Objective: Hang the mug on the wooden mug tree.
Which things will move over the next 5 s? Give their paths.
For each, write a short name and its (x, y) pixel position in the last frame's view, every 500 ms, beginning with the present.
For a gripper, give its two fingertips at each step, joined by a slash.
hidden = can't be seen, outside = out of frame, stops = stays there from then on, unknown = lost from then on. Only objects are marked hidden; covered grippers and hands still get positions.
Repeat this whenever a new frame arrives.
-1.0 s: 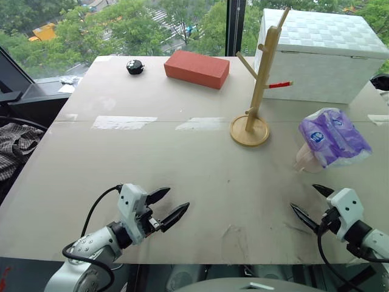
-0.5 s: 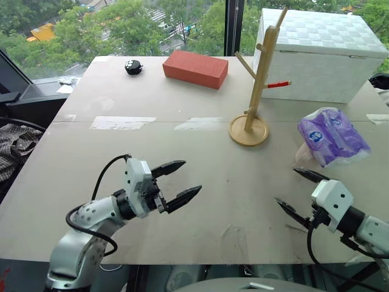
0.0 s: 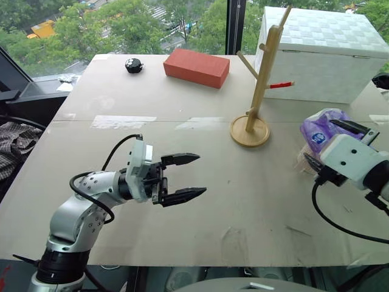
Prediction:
purple tissue pack: (334, 137) (353, 120) (376, 99) (383, 116) (377, 144) (375, 157) stops
pale pink mug: (320, 151) (320, 151) (320, 151) (320, 151) (320, 151) (320, 151) (320, 151) (318, 128) (315, 92) (300, 75) (281, 88)
left gripper: (200, 156)/(207, 189) (205, 156)/(212, 189) (212, 154)/(219, 188) (213, 154)/(220, 187) (212, 156)/(220, 190) (209, 158)/(217, 192) (200, 160)/(210, 194) (193, 162)/(204, 196) (186, 165)/(197, 197) (180, 163)/(195, 193) (172, 159)/(193, 183)
right gripper: (329, 120)/(303, 153) outside outside outside (339, 181)/(317, 197) (321, 173)/(299, 186) (302, 162)/(285, 169) (295, 142)/(284, 145) (294, 112)/(284, 117) (283, 98)/(274, 103) (278, 100)/(268, 110)

